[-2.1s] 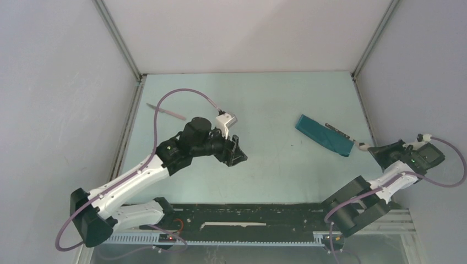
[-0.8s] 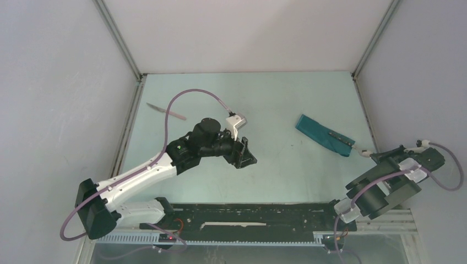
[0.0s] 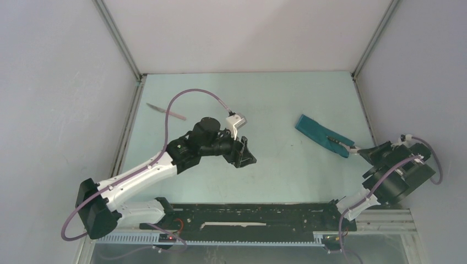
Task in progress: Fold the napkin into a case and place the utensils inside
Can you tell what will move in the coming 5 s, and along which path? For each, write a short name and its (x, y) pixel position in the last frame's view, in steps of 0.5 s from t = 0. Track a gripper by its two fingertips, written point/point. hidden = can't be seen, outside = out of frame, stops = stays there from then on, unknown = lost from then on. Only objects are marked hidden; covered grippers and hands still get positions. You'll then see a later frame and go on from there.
robot's left gripper: (247, 151)/(256, 160) (247, 148)/(256, 156) (248, 146)/(257, 153) (249, 145)/(257, 151) (248, 144)/(257, 151) (248, 145)/(257, 151) (249, 145)/(257, 151) (247, 146)/(256, 152) (207, 129)/(219, 124) (175, 119)/(184, 108) (180, 116)/(186, 107)
robot's right gripper: (359, 151)/(359, 151) (353, 148)/(353, 148) (349, 145)/(349, 145) (348, 144)/(348, 144) (347, 140)/(347, 140) (347, 139)/(349, 142) (346, 136)/(352, 142) (337, 143)/(341, 148) (298, 124)/(315, 128) (273, 142)/(290, 144) (277, 142)/(295, 144)

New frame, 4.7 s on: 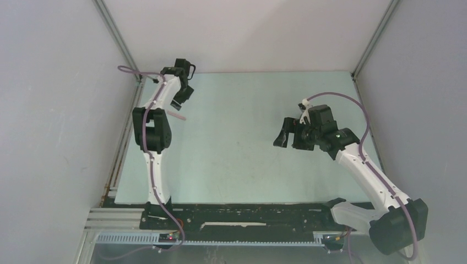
pink-handled knife: (166, 112) (166, 112) (166, 113) (173, 117) (207, 126) (246, 136) (249, 143) (251, 146) (269, 145) (301, 140) (333, 135)
robot's left gripper: (178, 110)/(186, 99) (177, 120)/(182, 111) (176, 119)/(177, 117) (174, 125)/(174, 125) (209, 138)/(209, 138) (223, 156)/(223, 156) (227, 158)/(227, 158) (229, 161)/(229, 161) (229, 163)/(229, 163) (223, 141)/(231, 149) (232, 149)/(240, 158)
robot's right gripper: (275, 143)/(292, 145) (281, 141)/(298, 144) (282, 139)/(299, 142) (297, 134)/(314, 141) (268, 136)/(278, 138) (261, 141)/(267, 142) (261, 143)/(263, 144) (260, 140)/(261, 142) (261, 146)/(261, 146) (310, 135)/(310, 135) (351, 142)/(351, 142)

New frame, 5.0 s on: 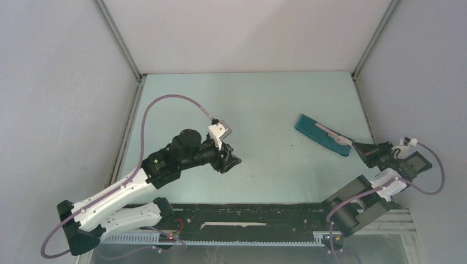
pink-handled knife: (336, 135) (347, 143) (351, 147) (348, 149) (345, 149) (353, 140) (321, 117) (249, 122) (238, 125) (238, 129) (239, 137)
robot's left gripper: (233, 150)/(241, 159) (228, 147)/(239, 160) (225, 147)/(237, 160) (225, 147)/(237, 160) (225, 147)/(237, 160) (225, 147)/(239, 161) (225, 142)/(239, 152) (224, 124)/(226, 112) (227, 118)/(224, 113) (226, 118)/(226, 118) (225, 125)/(225, 125)
robot's right gripper: (354, 143)/(354, 143) (368, 154)/(368, 154) (369, 156)/(369, 156) (364, 157)/(364, 157) (362, 156)/(362, 156) (363, 151)/(363, 151) (344, 115)/(344, 115) (271, 117)/(271, 117) (256, 121)/(256, 121) (237, 142)/(251, 129) (235, 144)/(237, 135)

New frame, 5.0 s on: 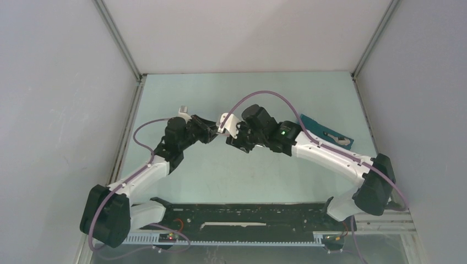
pink-handled knife: (239, 138) (239, 138) (239, 139) (239, 139) (239, 139) (291, 138) (336, 149) (352, 155) (350, 150) (347, 148) (345, 147)
robot's left gripper: (225, 125)/(225, 125) (225, 126)/(225, 126) (225, 126)/(225, 125) (225, 126)/(225, 125) (225, 126)/(225, 125) (214, 130)/(223, 119) (221, 129)/(236, 127) (211, 124)/(230, 127) stops
robot's right gripper: (235, 144)/(237, 135) (232, 143)/(234, 134) (231, 146)/(233, 135) (230, 144)/(231, 135) (232, 139)/(233, 136) (271, 134)/(271, 134) (353, 147)/(353, 147) (357, 158)/(357, 158) (352, 152)/(352, 152) (349, 149)/(349, 149) (345, 147)/(345, 147)

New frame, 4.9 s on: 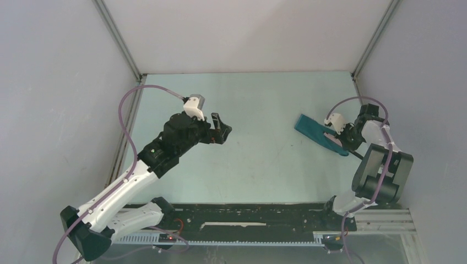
pink-handled knife: (345, 147) (342, 147) (344, 144) (342, 143) (340, 143) (338, 142) (335, 141) stops
robot's right gripper: (345, 148)/(345, 148) (341, 147)/(341, 147) (340, 143)/(340, 143) (335, 142)/(335, 142) (331, 139)/(331, 139) (329, 139)/(329, 139) (326, 136)/(326, 136) (324, 137)/(324, 137) (322, 135)/(322, 135) (322, 137)/(324, 134) (331, 137)/(337, 129)

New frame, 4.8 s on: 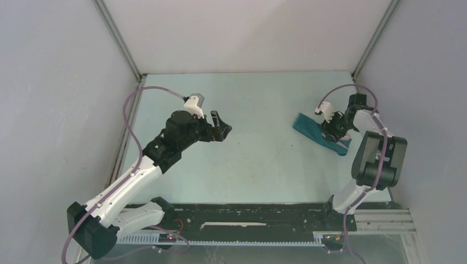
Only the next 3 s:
robot's right gripper: (327, 139)/(332, 131) (333, 126)/(342, 121) (327, 118)/(335, 120) (328, 122)/(336, 128) (326, 124)/(333, 130) (328, 122)/(335, 127) (300, 113)/(322, 111)

